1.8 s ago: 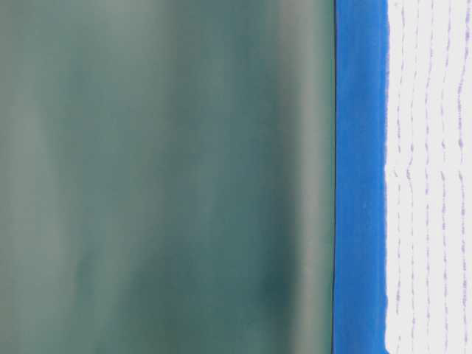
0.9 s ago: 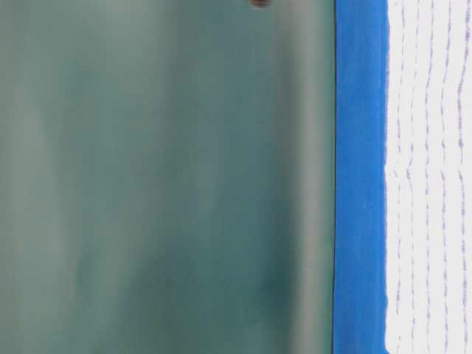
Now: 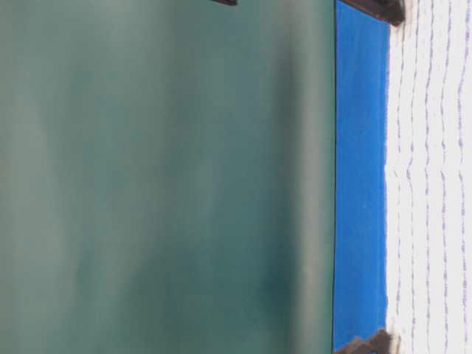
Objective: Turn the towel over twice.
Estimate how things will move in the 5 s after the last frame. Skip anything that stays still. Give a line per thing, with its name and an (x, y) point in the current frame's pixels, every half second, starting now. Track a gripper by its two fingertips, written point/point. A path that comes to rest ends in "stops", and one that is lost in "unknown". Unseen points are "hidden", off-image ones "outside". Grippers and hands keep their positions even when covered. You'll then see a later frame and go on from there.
blue and white striped towel: (442, 176) (441, 176) (406, 179) (331, 179) (267, 182) (260, 179) (328, 177) (386, 178) (445, 178) stops
left gripper: (389, 333)/(361, 340) (392, 319)/(387, 316) (326, 319)/(322, 316) (227, 308)/(223, 305) (147, 308)/(142, 305) (135, 324)/(125, 321) outside outside outside outside outside
right gripper: (400, 23)/(385, 19) (395, 25)/(390, 26) (345, 34)/(341, 36) (250, 49)/(246, 52) (163, 51)/(158, 54) (140, 30)/(134, 33) outside outside outside outside outside

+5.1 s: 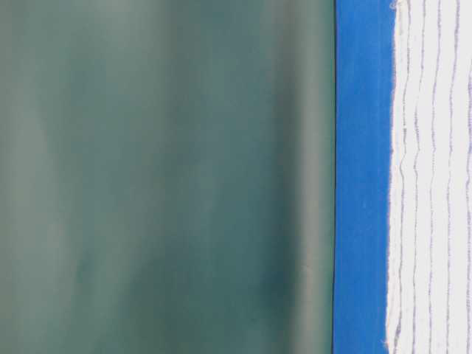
blue and white striped towel: (445, 178) (445, 178) (445, 178) (445, 178) (445, 178) (424, 180) (403, 182) (339, 181) (270, 179) (267, 180) (308, 182)
left gripper: outside outside outside (336, 352)/(315, 348) (394, 340)/(365, 340) (359, 334)/(341, 332) (322, 329)/(316, 325) (245, 307)/(241, 303) (169, 297)/(164, 293) outside outside
right gripper: outside outside outside (339, 19)/(322, 20) (402, 28)/(386, 24) (372, 31)/(362, 31) (343, 34)/(338, 37) (262, 52)/(258, 55) (178, 60)/(174, 64) outside outside

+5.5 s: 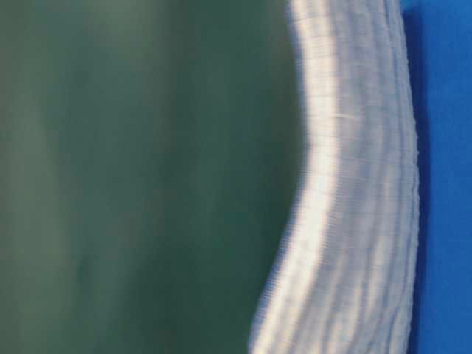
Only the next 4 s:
blue and white striped towel: (349, 184) (388, 186) (428, 187) (444, 188) stops

